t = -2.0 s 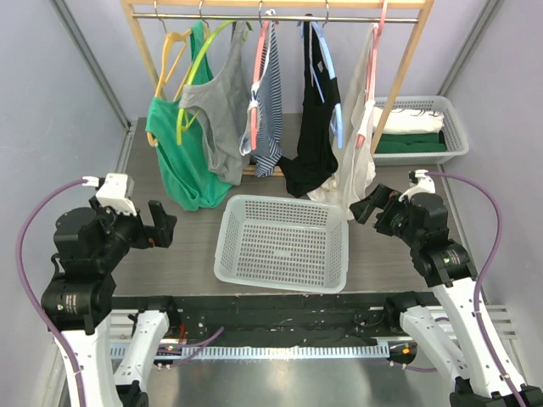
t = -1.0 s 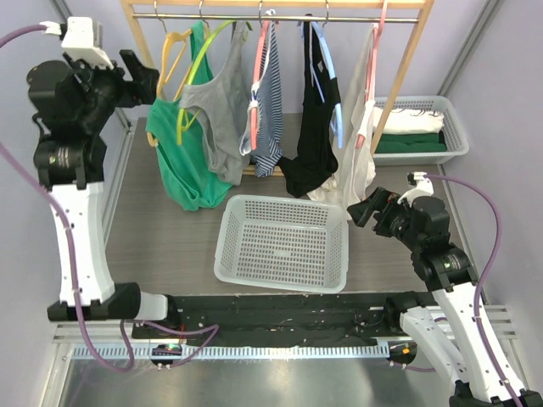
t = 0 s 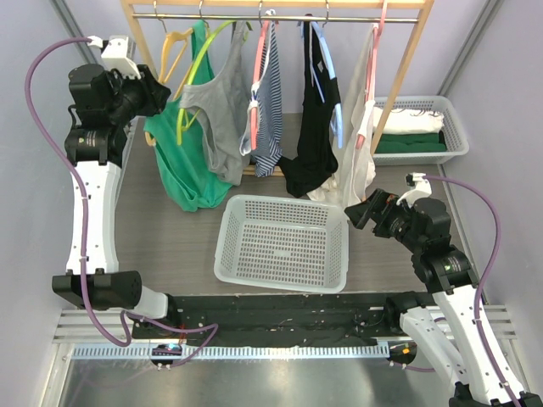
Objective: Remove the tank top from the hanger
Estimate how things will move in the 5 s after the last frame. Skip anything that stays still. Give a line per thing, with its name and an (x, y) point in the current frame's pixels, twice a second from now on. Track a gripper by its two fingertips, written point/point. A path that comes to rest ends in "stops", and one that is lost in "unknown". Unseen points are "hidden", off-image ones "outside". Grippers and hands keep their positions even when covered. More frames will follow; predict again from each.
green tank top: (188, 144) (187, 142) (184, 138) (169, 155) (109, 161) (136, 154) (207, 143) (244, 129) (289, 140) (305, 138) (272, 122)
yellow hanger: (176, 75) (174, 72) (168, 66) (130, 122) (33, 123) (100, 101) (135, 75) (136, 41) (202, 56) (200, 35) (210, 49)
robot's left gripper: (160, 89)/(169, 90) (163, 80)/(166, 80) (155, 78)/(158, 79) (121, 139)/(125, 140) (24, 152)/(29, 151) (93, 143)/(98, 144) (121, 111)/(127, 115) (107, 59)/(114, 64) (156, 76)/(165, 82) (148, 34)/(156, 38) (160, 47)/(167, 51)
robot's right gripper: (347, 210)/(371, 215) (346, 209)/(370, 214) (345, 210)/(369, 215) (345, 210)/(369, 216) (345, 211)/(369, 216) (346, 211)/(370, 216) (338, 217)/(358, 216) (334, 220)/(351, 214) stops

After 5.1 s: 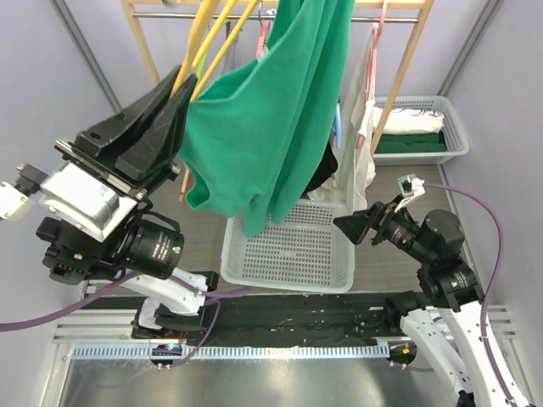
green tank top: (266, 119) (263, 142) (284, 142) (270, 129) (209, 138) (201, 150) (206, 162) (211, 175) (225, 186) (224, 181) (224, 178)
yellow hanger: (212, 51) (224, 78) (264, 64) (238, 56) (143, 52) (138, 67) (157, 87) (176, 108) (203, 135) (193, 128) (190, 128)
robot's left gripper: (164, 60)/(170, 65) (178, 119)/(183, 122) (224, 73)/(229, 77) (194, 61)/(199, 64) (103, 69)/(109, 71) (165, 99)/(170, 100) (112, 114)/(116, 115) (149, 151)/(151, 152) (167, 175)/(169, 177) (159, 169)/(161, 170) (159, 183)/(161, 184)
robot's right gripper: (335, 219)/(353, 213) (336, 217)/(355, 213) (337, 212)/(356, 208) (239, 205)/(267, 186) (206, 224)/(243, 206) (241, 243)/(279, 232) (238, 283)/(276, 264) (223, 319)/(261, 293) (219, 324)/(257, 295) (223, 302)/(254, 271) (153, 300)/(183, 262)

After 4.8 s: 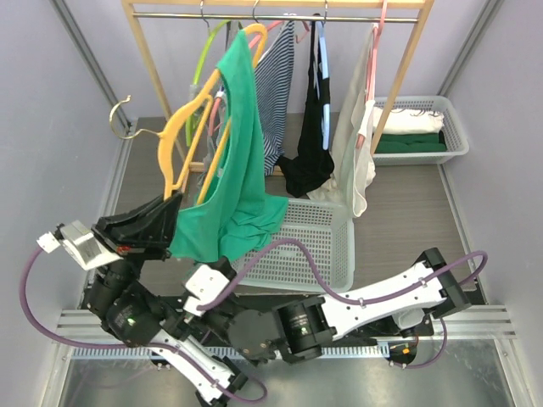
green tank top: (232, 178) (214, 178) (196, 162) (177, 146) (171, 138) (185, 144) (194, 155) (225, 162) (237, 165) (251, 186) (265, 206)
yellow hanger: (204, 131) (173, 123) (135, 91) (96, 59) (86, 41) (123, 50) (152, 59) (204, 95) (231, 86) (252, 119) (272, 153)
robot's left gripper: (171, 185)/(173, 187) (147, 168)/(150, 169) (130, 136)/(133, 136) (63, 75)/(65, 74) (43, 54)/(43, 52) (96, 76)/(97, 75) (130, 83)/(133, 84) (157, 127)/(159, 130) (188, 111)/(189, 111) (234, 143)/(235, 145) (239, 155)/(240, 158)
robot's right gripper: (161, 306)/(193, 268) (162, 295)/(194, 253) (257, 210)/(302, 180) (269, 209)/(315, 183) (288, 193)/(335, 172) (271, 188)/(317, 169) (277, 179)/(322, 164) (320, 170)/(362, 160) (351, 160)/(394, 154) (343, 162)/(388, 154) (391, 152)/(428, 150)

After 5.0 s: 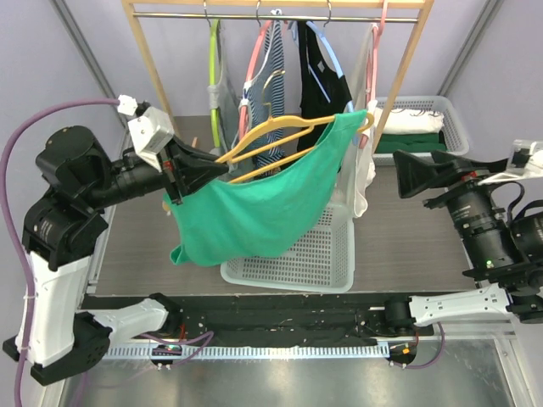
green tank top: (265, 206) (272, 205) (280, 204) (275, 214) (273, 218) (273, 220) (283, 216) (293, 216) (295, 215) (288, 214) (279, 218)
yellow hanger: (271, 153) (281, 155) (290, 157) (284, 176) (282, 181) (285, 181) (295, 181) (304, 182) (305, 181) (296, 180) (289, 182)
robot's left gripper: (231, 161)/(232, 164) (276, 150)/(277, 153) (259, 162)/(261, 165) (250, 184)/(251, 188) (248, 187)/(249, 190) (249, 187)/(250, 190) (252, 186)/(254, 189) (254, 193)/(255, 196) (251, 193)/(252, 196) (239, 189)/(240, 193) (231, 191)/(232, 194)
robot's right gripper: (389, 152)/(427, 150) (366, 166)/(407, 161) (356, 177)/(396, 174) (335, 175)/(374, 171) (336, 171)/(369, 172) (346, 164)/(354, 165) (373, 166)/(374, 166) (398, 164)/(399, 164) (411, 158)/(412, 158) (400, 166)/(438, 170) (381, 166)/(421, 166)

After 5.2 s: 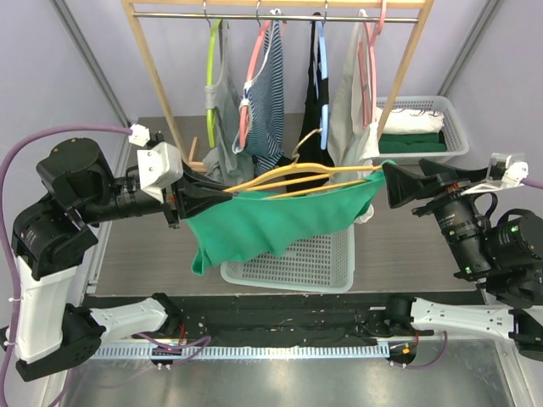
green tank top: (276, 219) (276, 222) (280, 221) (281, 217) (283, 216) (287, 215) (283, 218) (262, 219) (250, 219) stops
yellow hanger: (287, 183) (287, 186) (290, 183) (290, 179) (290, 178) (290, 174) (297, 157) (309, 134) (306, 128) (304, 126) (302, 126)
robot's left gripper: (233, 190)/(234, 194) (237, 191)/(238, 194) (239, 186)/(240, 189) (237, 183)/(238, 186) (235, 184)/(235, 187) (233, 179)/(234, 182) (235, 171)/(236, 174) (260, 138)/(261, 141) (243, 138)/(244, 141) (249, 132)/(250, 135) (254, 135)/(255, 137)
robot's right gripper: (381, 163)/(416, 158) (367, 175)/(398, 168) (374, 192)/(393, 188) (361, 198)/(378, 194) (371, 188)/(374, 187) (399, 185)/(399, 185) (389, 192)/(389, 192) (319, 180)/(349, 174) (353, 150)/(390, 146) (332, 159)/(360, 146) (338, 198)/(355, 161)

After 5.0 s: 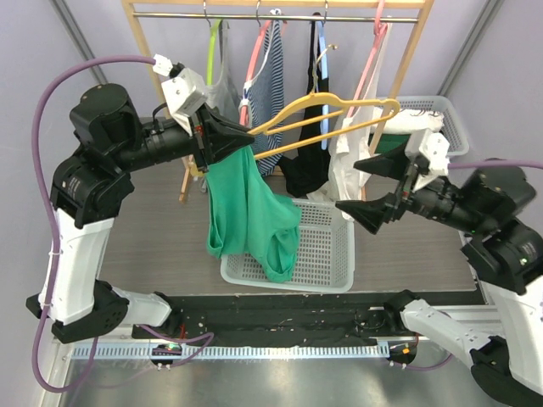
green tank top: (250, 219) (250, 222) (250, 225) (249, 229) (250, 222) (252, 210) (254, 210) (253, 207) (248, 196) (245, 180) (270, 185)
yellow hanger: (302, 125) (303, 144) (303, 163) (304, 182) (309, 177) (322, 170) (323, 174) (323, 172) (329, 176) (364, 175) (387, 148)
robot's left gripper: (253, 133)/(254, 136) (250, 160)/(250, 163) (242, 162)/(243, 165) (254, 172)/(254, 175) (250, 113)/(262, 158) (206, 145)/(227, 186) (233, 138)/(250, 169) (236, 151)/(236, 152) (217, 128)/(217, 128) (216, 66)/(216, 66) (275, 86)/(275, 86)
robot's right gripper: (336, 199)/(352, 163) (325, 134)/(347, 94) (318, 152)/(330, 119) (332, 179)/(334, 170) (336, 178)/(336, 178) (357, 173)/(357, 172) (357, 178)/(357, 177) (358, 176)/(358, 175) (363, 179)/(363, 178) (384, 197)/(384, 196) (462, 180)/(463, 180)

